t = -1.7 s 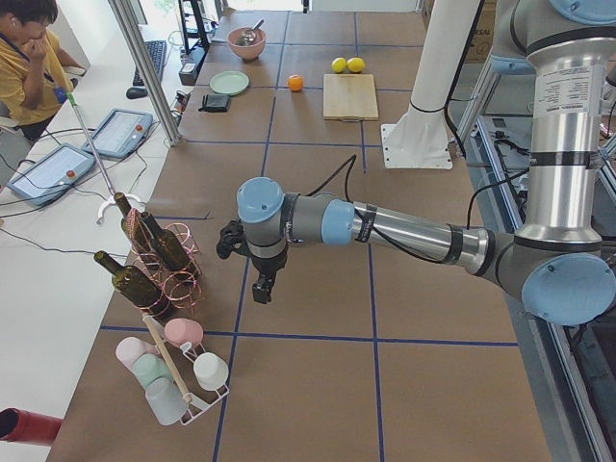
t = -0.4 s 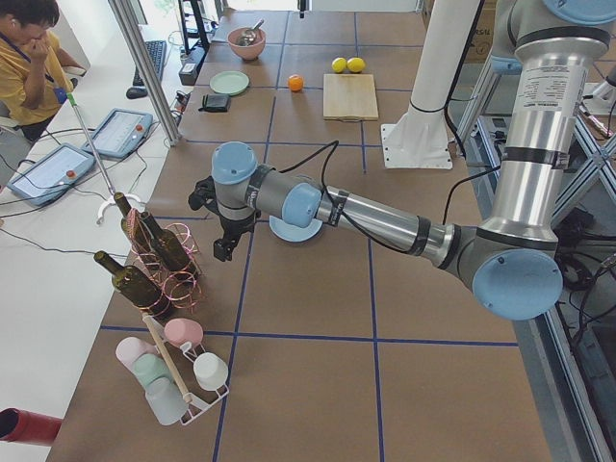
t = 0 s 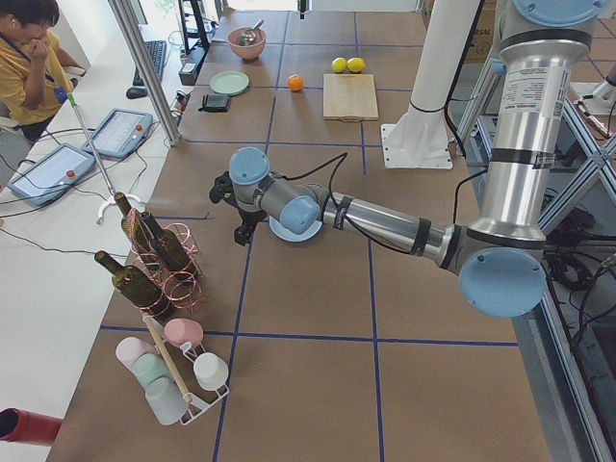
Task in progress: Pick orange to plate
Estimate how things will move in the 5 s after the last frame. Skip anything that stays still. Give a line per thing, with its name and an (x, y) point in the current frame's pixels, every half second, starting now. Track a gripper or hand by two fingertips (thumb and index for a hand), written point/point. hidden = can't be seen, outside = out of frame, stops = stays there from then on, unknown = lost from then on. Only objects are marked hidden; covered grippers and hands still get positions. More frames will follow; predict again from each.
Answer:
light blue plate: (295, 220) (295, 220) (295, 220) (295, 212) (294, 201) (289, 178) (281, 150) (283, 145) (287, 142) stops
hand on the left: (34, 39)/(41, 38) (34, 39)/(42, 37) (35, 38)/(43, 37) (43, 41)/(52, 42) (56, 47)/(66, 50) (63, 53)/(72, 58) (66, 58)/(74, 65) (66, 60)/(74, 66) stops
hand on the right: (77, 66)/(86, 69) (77, 66)/(86, 69) (77, 66)/(86, 69) (75, 62)/(83, 66) (72, 56)/(79, 62) (63, 44)/(67, 44) (50, 28)/(50, 19) (57, 31)/(58, 25) (65, 37)/(69, 34) (64, 37)/(68, 34) (56, 32)/(57, 25)
robot's left gripper: (248, 242)/(264, 217) (281, 246)/(288, 222) (297, 246)/(297, 231) (298, 244)/(298, 238) (297, 229)/(297, 229) (282, 191)/(282, 191) (281, 166)/(281, 165) (289, 156)/(289, 155) (288, 163)/(289, 148) (273, 174)/(281, 155) (249, 231)/(263, 210)

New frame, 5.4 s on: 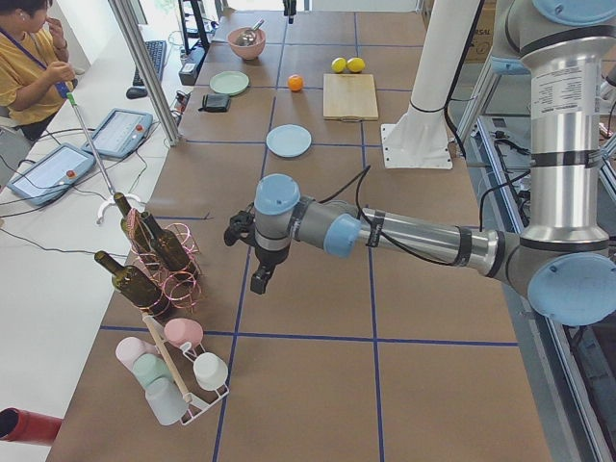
orange: (295, 83) (295, 83) (295, 83) (295, 83) (295, 83) (295, 84) (292, 103) (289, 122) (287, 138) stops
hand on the left: (66, 64)/(74, 70) (72, 67)/(79, 72) (77, 70)/(84, 73) (72, 60)/(79, 62) (51, 32)/(59, 31) (32, 5)/(40, 1) (32, 5)/(41, 1) (33, 5)/(42, 1) (35, 7)/(44, 3) (47, 20)/(54, 17) (58, 34)/(64, 30)
hand on the right: (50, 28)/(48, 18) (63, 43)/(65, 35) (76, 57)/(81, 52) (84, 66)/(92, 62) stops
robot's left gripper: (261, 288)/(276, 261) (284, 334)/(296, 301) (288, 344)/(299, 309) stops
robot's right gripper: (290, 27)/(286, 20) (290, 36)/(285, 28) (287, 62)/(283, 53) (290, 82)/(286, 72) (295, 90)/(291, 80) (297, 95)/(292, 85) (288, 103)/(285, 93) (281, 132)/(281, 121) (287, 148)/(287, 136) (288, 148)/(288, 134) (283, 142)/(283, 126)

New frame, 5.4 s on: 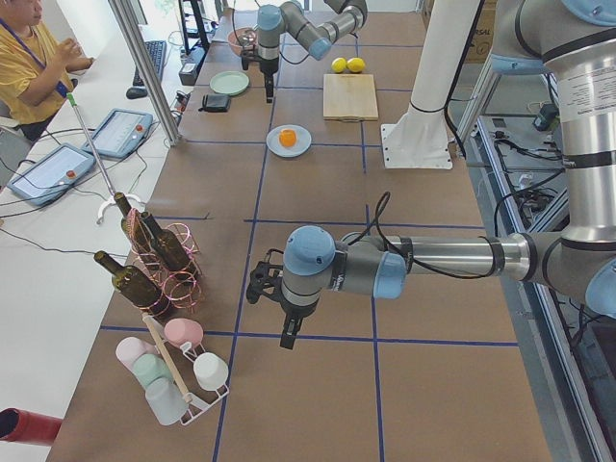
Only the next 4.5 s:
hand on the left: (66, 44)/(72, 40) (56, 33)/(66, 29) (53, 27)/(67, 25) (56, 29)/(70, 29) (58, 36)/(70, 35) (60, 43)/(69, 40) (62, 47)/(70, 44) (64, 47)/(71, 46) (66, 47)/(73, 48) (69, 48)/(77, 50)
robot's left gripper: (288, 342)/(299, 307) (295, 344)/(303, 309) (294, 335)/(301, 300) (293, 331)/(300, 296) (292, 326)/(300, 292) (291, 323)/(299, 288) stops
robot's right gripper: (270, 108)/(269, 94) (264, 44)/(258, 35) (278, 10)/(271, 2) (304, 7)/outside (311, 8)/(309, 1) stops

